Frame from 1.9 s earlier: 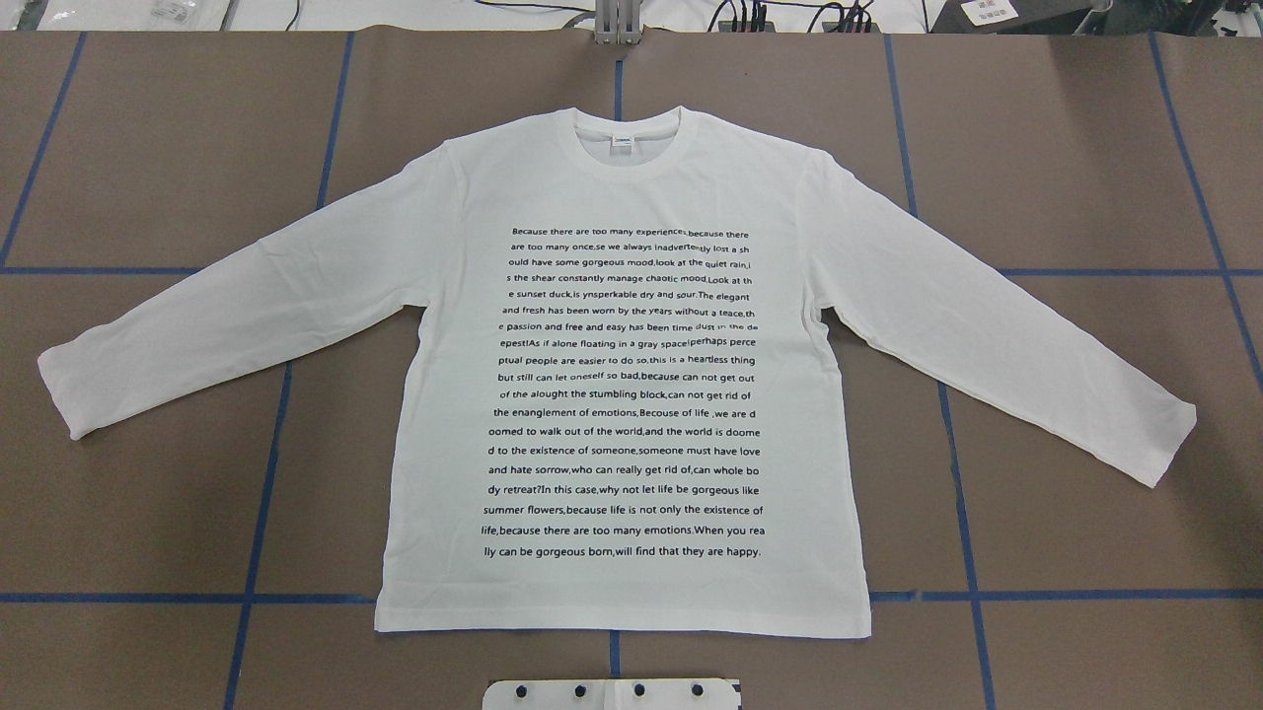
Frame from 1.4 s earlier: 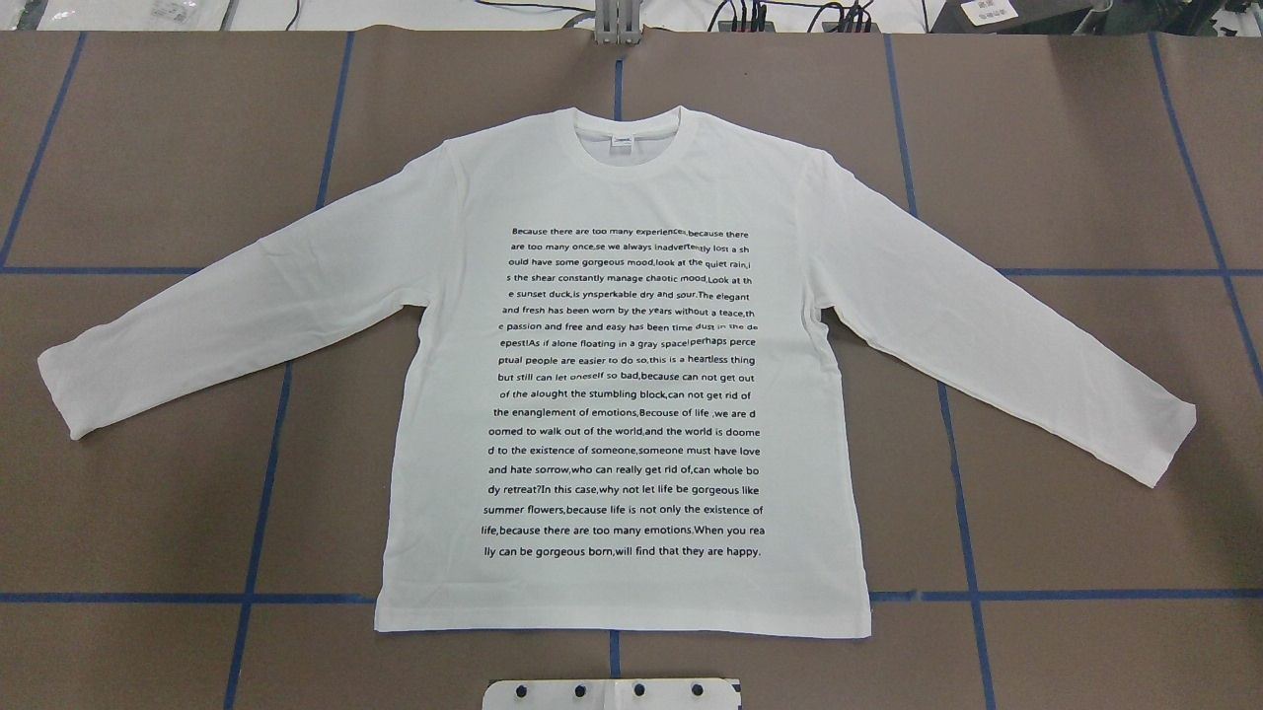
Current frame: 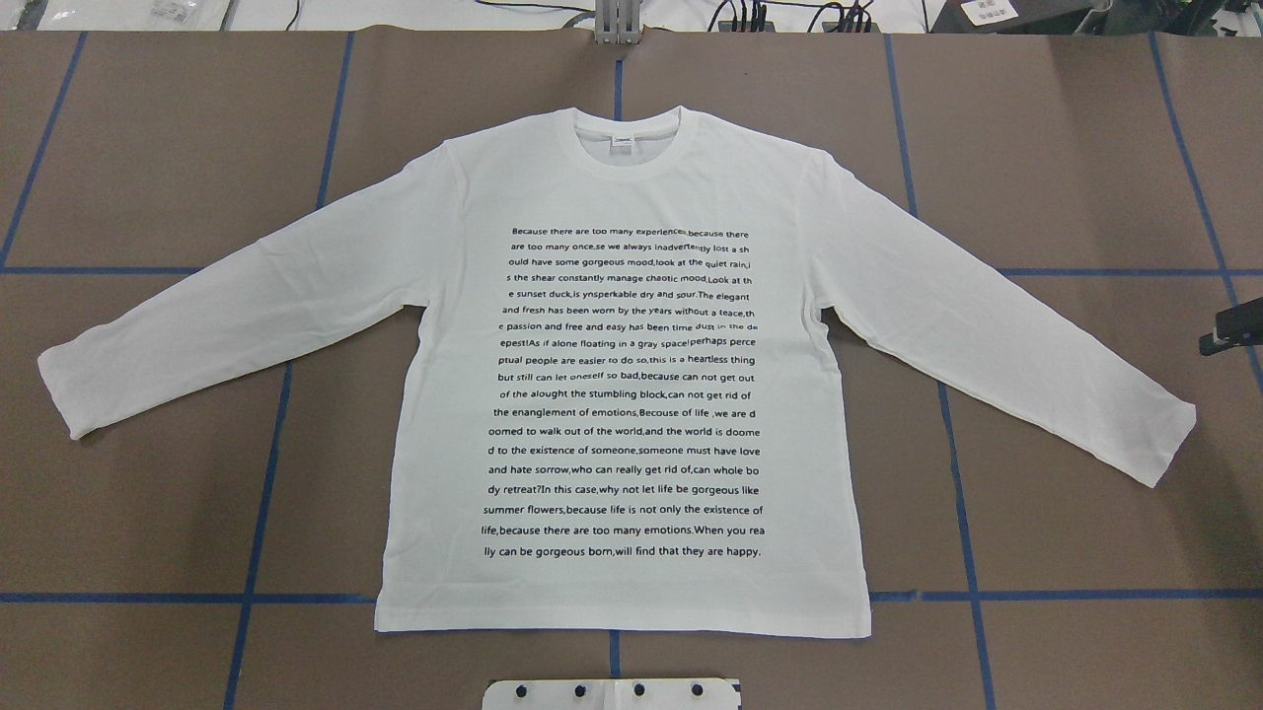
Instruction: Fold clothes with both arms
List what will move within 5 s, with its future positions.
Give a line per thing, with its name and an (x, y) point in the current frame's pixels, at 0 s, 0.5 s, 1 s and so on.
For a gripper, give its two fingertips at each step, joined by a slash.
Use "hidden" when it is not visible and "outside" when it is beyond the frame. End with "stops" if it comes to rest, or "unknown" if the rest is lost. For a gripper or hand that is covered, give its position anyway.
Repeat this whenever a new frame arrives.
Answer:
white long-sleeved shirt: (622, 369) (622, 369) (622, 369) (622, 369) (622, 369) (622, 369) (619, 367) (606, 365) (589, 363) (576, 367) (567, 370)
robot's right gripper: (1205, 349)/outside (1173, 375)/(1237, 401) (1158, 394)/(1218, 420) (1164, 401)/(1214, 422) (1167, 403)/(1208, 422) (1176, 408)/(1177, 409) (1159, 376)/(1160, 376) (1022, 268)/(1023, 269) (805, 117)/(806, 118) (580, 123)/(581, 123) (490, 181)/(491, 181)

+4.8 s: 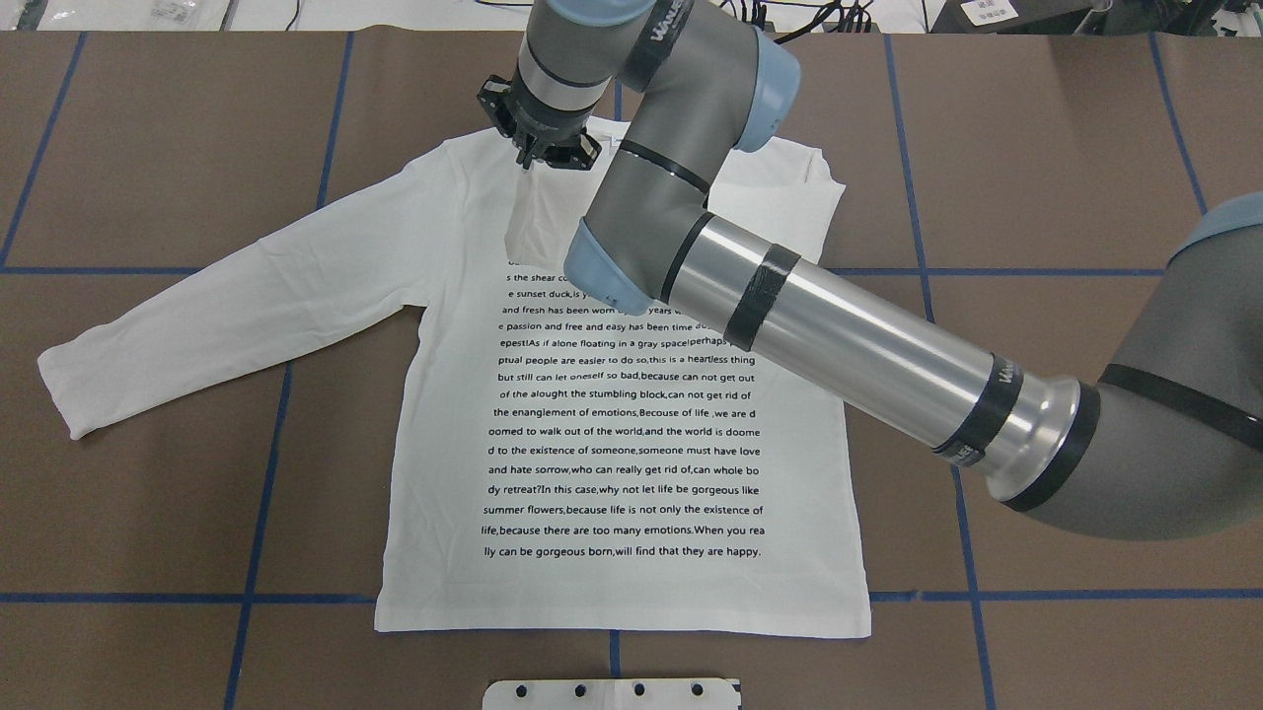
robot's left gripper: outside outside outside outside outside outside outside/(30, 340) outside/(52, 358) (24, 360)/(77, 364) (39, 363)/(82, 367) (71, 356)/(79, 357)
robot's right gripper: (519, 163)/(520, 164) (465, 190)/(467, 191) (442, 201)/(443, 201) (423, 201)/(432, 206) (378, 186)/(430, 217) (509, 153)/(575, 198) (770, 134)/(833, 173) (866, 144)/(929, 177) stops

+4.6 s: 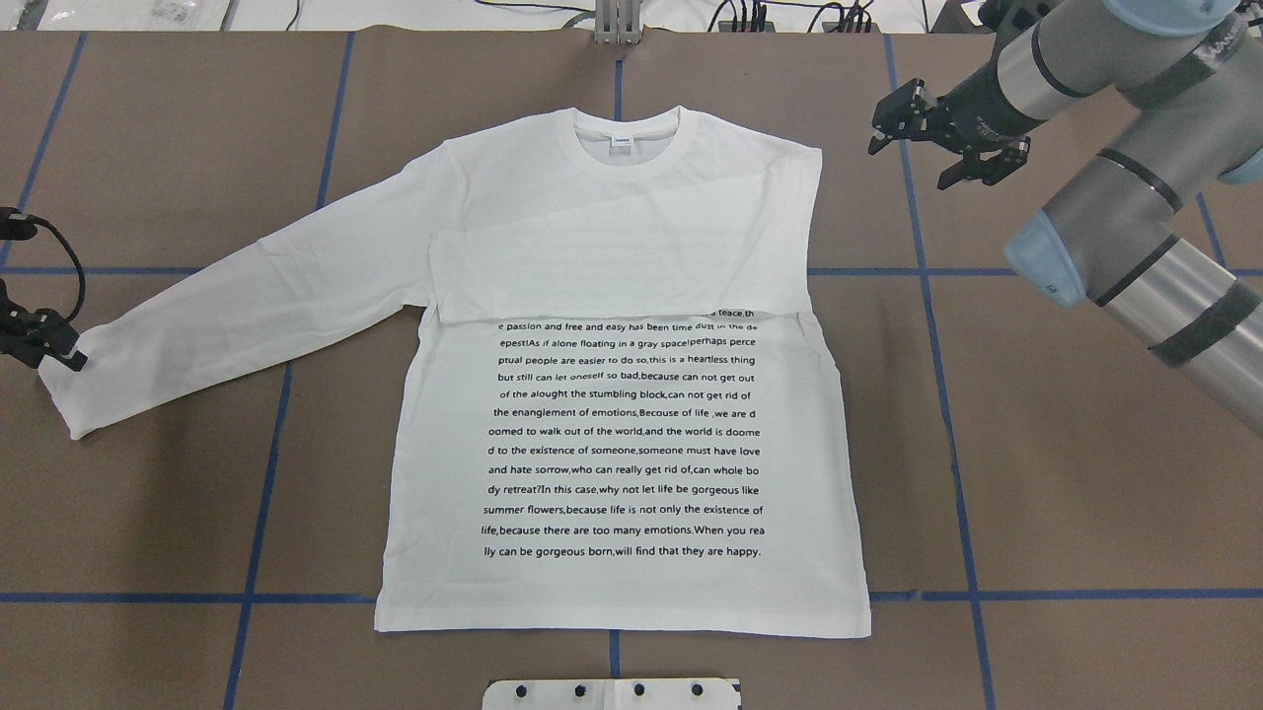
white long-sleeved shirt: (566, 371) (568, 371) (580, 371) (598, 373) (611, 377) (620, 380) stops
robot's left gripper: (42, 364)/(81, 367) (80, 350)/(81, 350) (122, 323)/(123, 323) (313, 255)/(315, 254) (569, 218)/(571, 217) (772, 276)/(774, 275) (814, 310)/(815, 309) (791, 308)/(830, 292) (711, 294)/(774, 266) (572, 286)/(637, 265) (503, 294)/(569, 277)
robot's right gripper: (873, 150)/(936, 182) (874, 151)/(938, 183) (884, 150)/(947, 182) (979, 146)/(1044, 171) (1084, 153)/(1150, 174) (1101, 165)/(1168, 184) (1103, 169)/(1170, 188) (1088, 171)/(1155, 193) (988, 232)/(1049, 265) (915, 365)/(975, 410) (862, 514)/(921, 567)

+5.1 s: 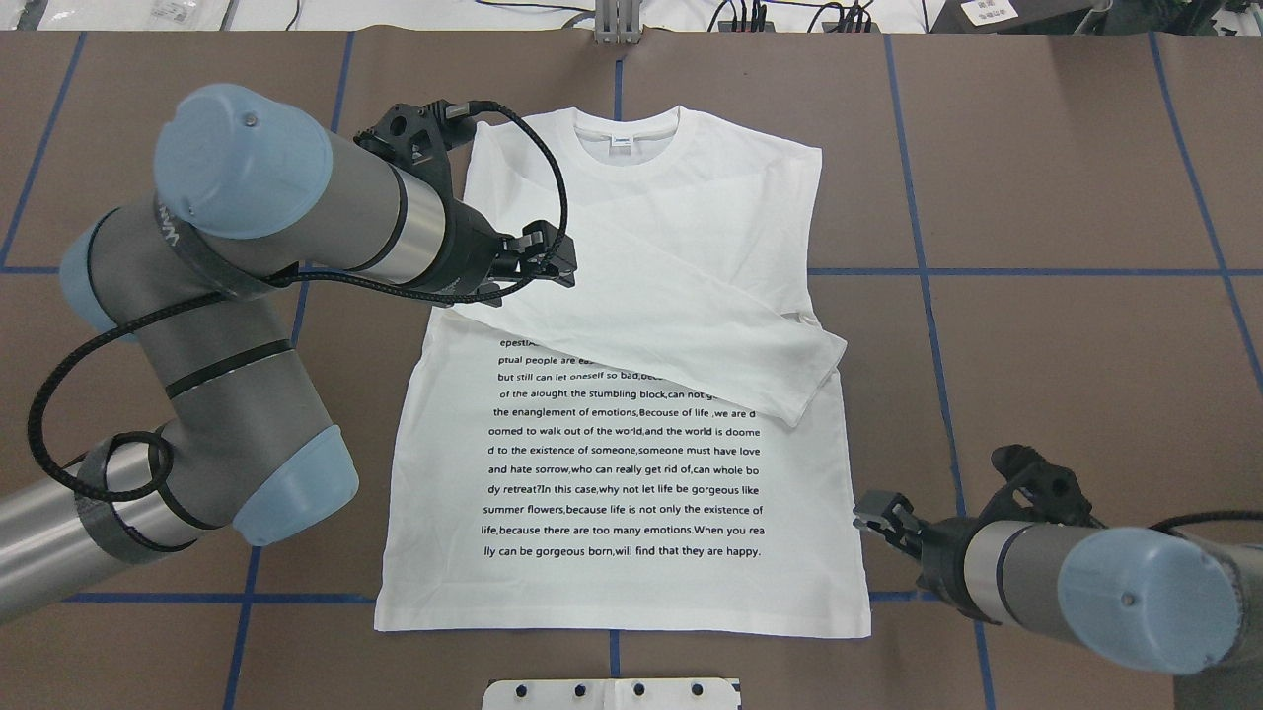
robot's left gripper: (502, 295)/(568, 277) (496, 296)/(563, 278) (492, 299)/(558, 281) (491, 300)/(558, 282) (433, 357)/(501, 339) (384, 515)/(449, 497) (372, 593)/(430, 578) (365, 615)/(420, 602) (381, 621)/(408, 614) (400, 650)/(401, 650) (418, 654)/(419, 653)
robot's right gripper: (859, 524)/(918, 578) (821, 588)/(879, 639) (817, 596)/(867, 640) (847, 616)/(855, 624) (852, 621)/(854, 623) (847, 609)/(849, 611) (848, 605)/(850, 607) (849, 606)/(851, 608) (848, 608)/(850, 610) (847, 615)/(849, 617) (851, 626)/(853, 628)

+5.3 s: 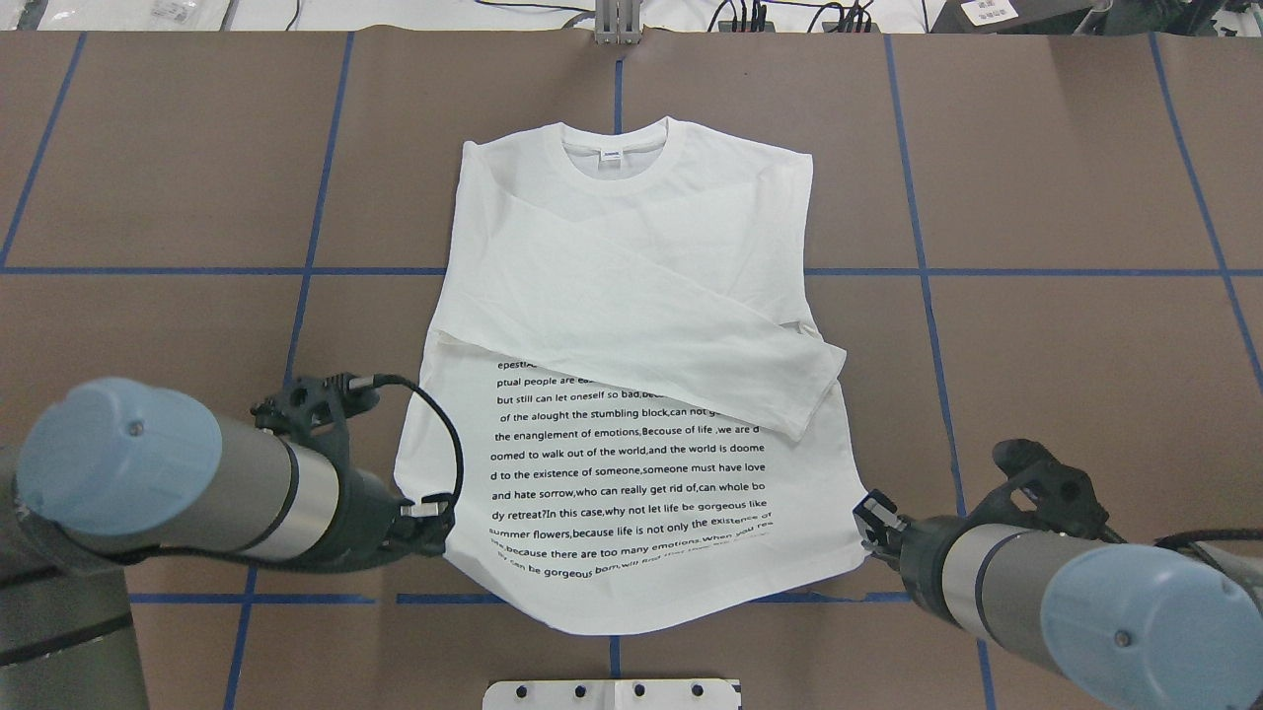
white long-sleeved shirt: (634, 381) (634, 314) (633, 265) (626, 255) (624, 249) (625, 250) (626, 250) (626, 250) (626, 250) (626, 250) (643, 267)
robot's left gripper: (438, 545)/(439, 545) (436, 302)/(437, 302) (427, 189)/(428, 188) (439, 161)/(440, 160) (441, 154)/(442, 154) (428, 160)/(440, 157) (405, 159)/(436, 150) (398, 151)/(430, 142) (380, 137)/(412, 127) stops
robot's right gripper: (868, 542)/(870, 544) (857, 354)/(859, 356) (850, 219)/(851, 220) (817, 160)/(818, 161) (816, 152)/(817, 153) (816, 147)/(826, 154) (821, 172)/(853, 200) (811, 266)/(846, 308) (808, 318)/(845, 363) (809, 333)/(840, 369) (823, 348)/(824, 350)

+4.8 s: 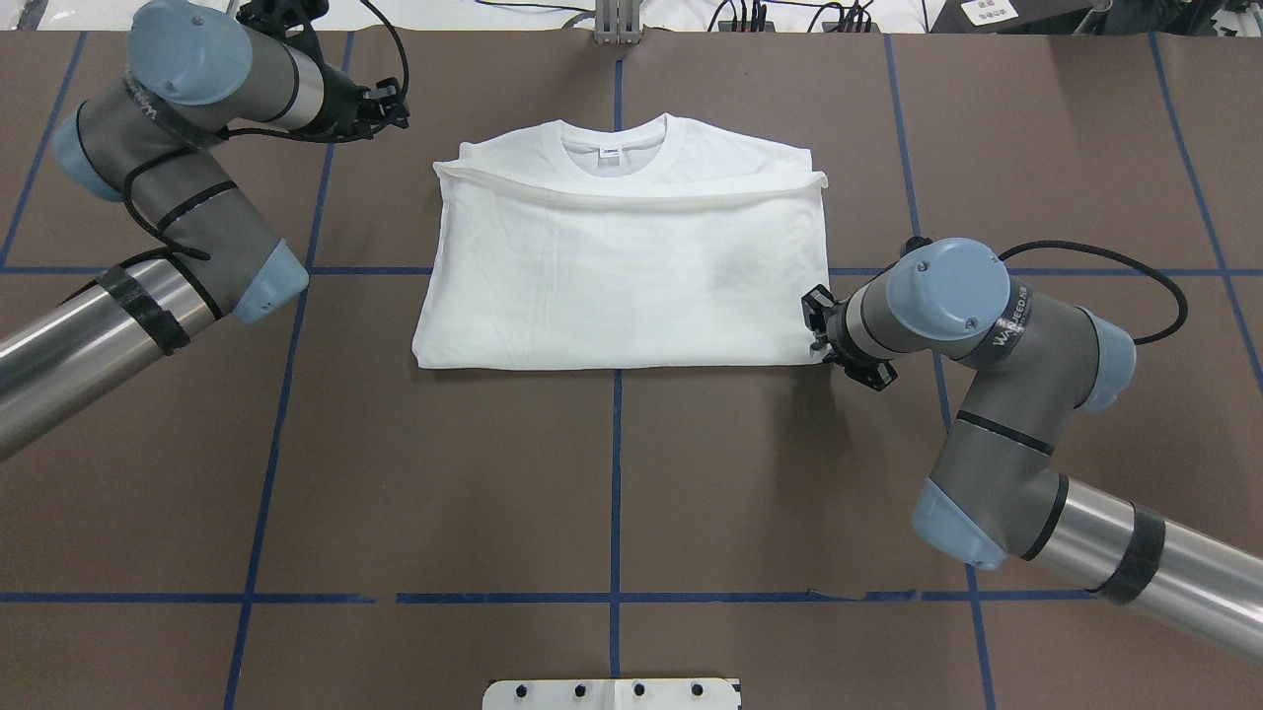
white long-sleeved shirt: (626, 250) (665, 288) (730, 392) (768, 486) (776, 509) (776, 509) (776, 509) (776, 509) (747, 474) (702, 419) (658, 364)
robot's left gripper: (371, 132)/(404, 122) (380, 128)/(412, 118) (415, 180)/(448, 166) (480, 290)/(517, 267) (476, 428)/(523, 396) (501, 492)/(549, 461) (517, 482)/(558, 455) (521, 474)/(556, 452) (527, 439)/(530, 438) (500, 335)/(501, 334) (509, 161)/(510, 161)
robot's right gripper: (815, 340)/(831, 359) (843, 368)/(845, 370) (879, 569)/(881, 571) outside (856, 473)/(920, 538) (907, 294)/(975, 347) (925, 275)/(994, 323) stops

